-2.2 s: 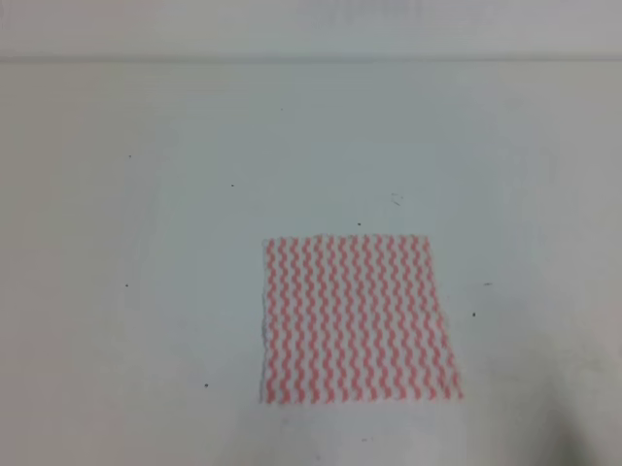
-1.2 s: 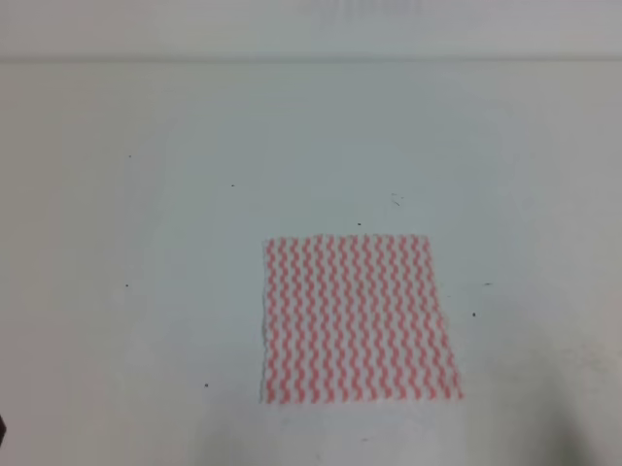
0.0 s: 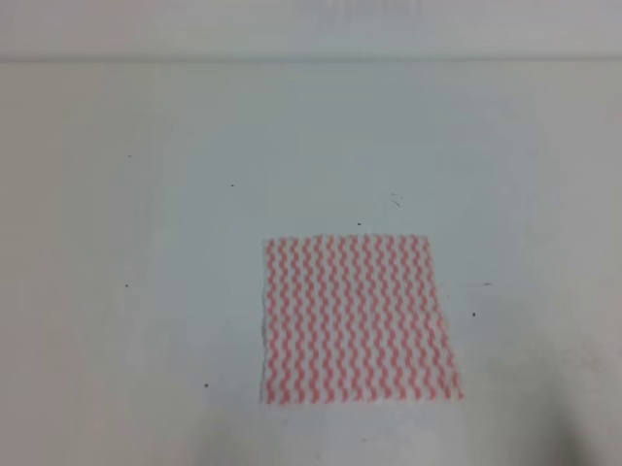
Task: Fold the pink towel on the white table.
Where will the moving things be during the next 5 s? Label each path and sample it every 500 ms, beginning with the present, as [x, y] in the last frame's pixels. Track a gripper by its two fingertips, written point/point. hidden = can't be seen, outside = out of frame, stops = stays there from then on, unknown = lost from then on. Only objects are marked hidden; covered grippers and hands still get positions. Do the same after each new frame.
robot's left gripper: outside outside outside outside outside outside [21, 323]/[21, 323] [141, 268]/[142, 268] [192, 267]/[193, 267] [160, 269]/[160, 269] [147, 277]/[148, 277]
robot's right gripper: outside outside outside outside outside outside outside outside [522, 337]/[522, 337] [451, 364]/[462, 367] [430, 375]/[480, 389]

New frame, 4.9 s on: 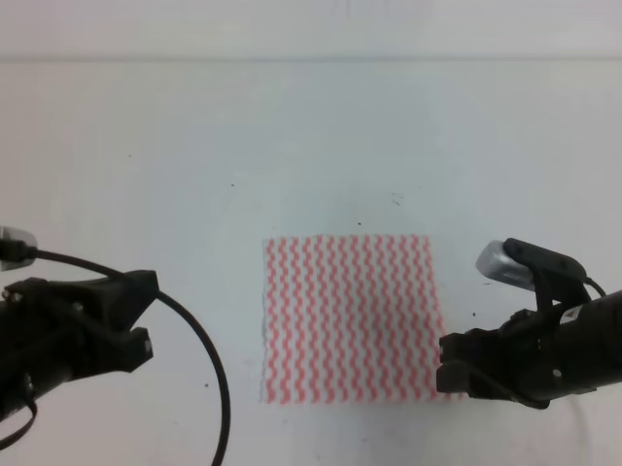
pink and white wavy-striped towel: [356, 320] [356, 320] [356, 320] [356, 320] [356, 320] [356, 320] [354, 319] [349, 312] [346, 303] stops
robot's left gripper: [147, 277]/[147, 277] [149, 279]/[149, 279] [149, 280]/[150, 280] [149, 279]/[149, 279] [154, 282]/[154, 282] [157, 284]/[158, 285] [158, 287]/[158, 287] [183, 313]/[184, 314] [233, 334]/[234, 335] [250, 353]/[255, 366] [275, 365]/[282, 398]
robot's right gripper: [432, 375]/[478, 387] [429, 387]/[479, 401] [429, 393]/[479, 407] [428, 387]/[478, 401] [425, 392]/[473, 409] [434, 403]/[464, 413] [442, 396]/[445, 398] [424, 348]/[424, 349] [423, 318]/[423, 318] [424, 313]/[424, 313] [423, 312]/[423, 313]

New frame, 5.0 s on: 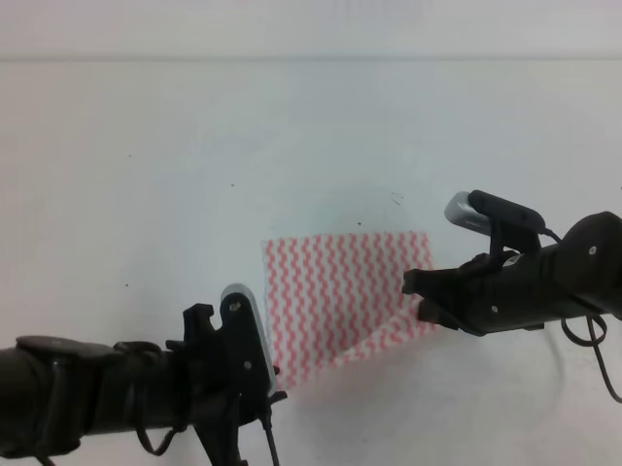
pink and white wavy-striped towel: [345, 301] [345, 301] [345, 300] [345, 301] [346, 299] [347, 296] [347, 294] [348, 291] [350, 283] stops
robot's left gripper: [275, 365]/[282, 398] [270, 346]/[282, 404] [280, 356]/[287, 419] [274, 353]/[283, 411] [277, 372]/[280, 384] [279, 372]/[280, 372] [281, 356]/[281, 356] [283, 324]/[283, 324] [282, 298]/[282, 298] stops
robot's right gripper: [423, 312]/[423, 313] [423, 313]/[423, 313] [423, 311]/[423, 311] [422, 313]/[422, 313] [422, 315]/[422, 315] [421, 316]/[421, 316] [421, 312]/[421, 312] [421, 309]/[422, 309] [415, 289]/[415, 289] [416, 280]/[416, 280] [417, 282]/[417, 283]

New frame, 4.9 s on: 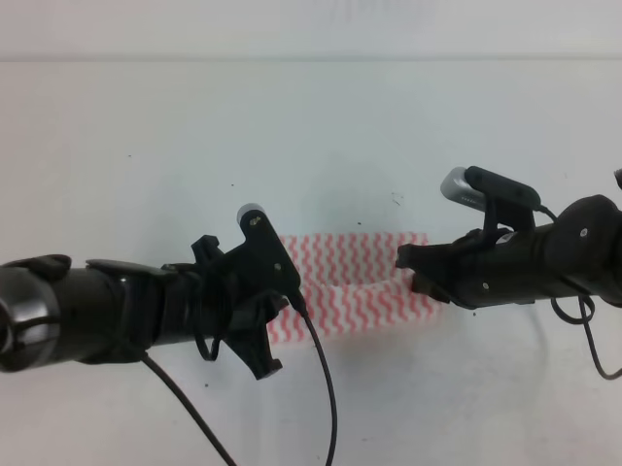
pink and white wavy-striped towel: [350, 284] [350, 282] [352, 278] [353, 275] [352, 275] [352, 272] stops
robot's left gripper: [282, 300]/[282, 300] [283, 291]/[283, 291] [287, 264]/[287, 264] [283, 270]/[283, 270] [283, 272]/[283, 273] [282, 252]/[282, 252] [276, 249]/[276, 249] [278, 252]/[279, 252] [279, 251]/[279, 252] [280, 246]/[280, 246] [284, 241]/[284, 241]
robot's right gripper: [416, 283]/[416, 283] [417, 279]/[417, 279] [410, 265]/[410, 265] [405, 266]/[405, 266] [403, 264]/[403, 264] [399, 253]/[399, 253] [407, 249]/[407, 249] [411, 247]/[412, 247] stops

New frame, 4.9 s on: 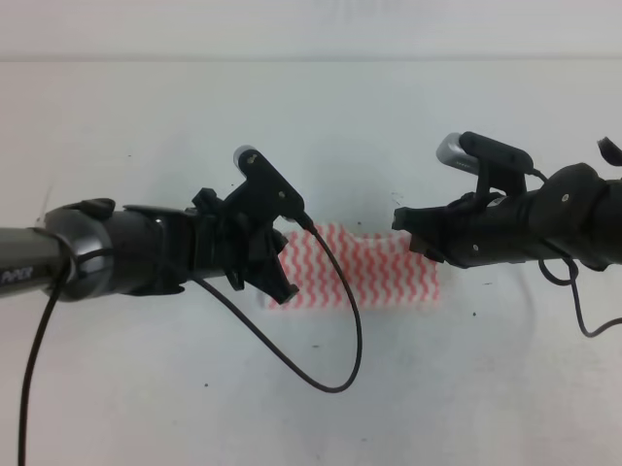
robot's left gripper: [283, 241]/[283, 241] [287, 237]/[287, 237] [287, 238]/[287, 239] [281, 242]/[281, 243] [279, 243]/[279, 243] [283, 242]/[283, 242] [285, 234]/[288, 238] [260, 201]/[285, 231] [279, 188]/[306, 215] [302, 223]/[323, 243] [305, 237]/[318, 249]

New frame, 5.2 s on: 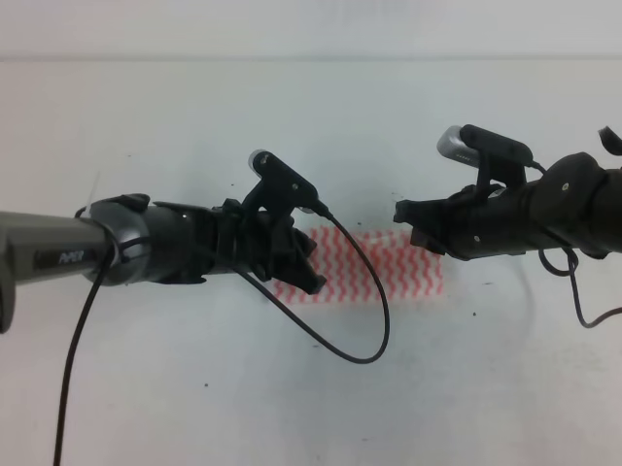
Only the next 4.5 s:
robot's left gripper: [309, 240]/[315, 246] [312, 244]/[312, 244] [312, 244]/[312, 244] [322, 207]/[322, 207] [324, 235]/[324, 235] [321, 252]/[321, 252] [322, 253]/[322, 253] [321, 256]/[321, 256] [312, 281]/[313, 281] [314, 280]/[314, 280]
robot's right gripper: [413, 239]/[415, 240] [407, 229]/[424, 235] [410, 219]/[431, 227] [407, 237]/[420, 241] [411, 264]/[412, 264] [410, 271]/[410, 271] [408, 287]/[409, 287] [409, 275]/[409, 275] [411, 263]/[411, 263] [411, 264]/[411, 264]

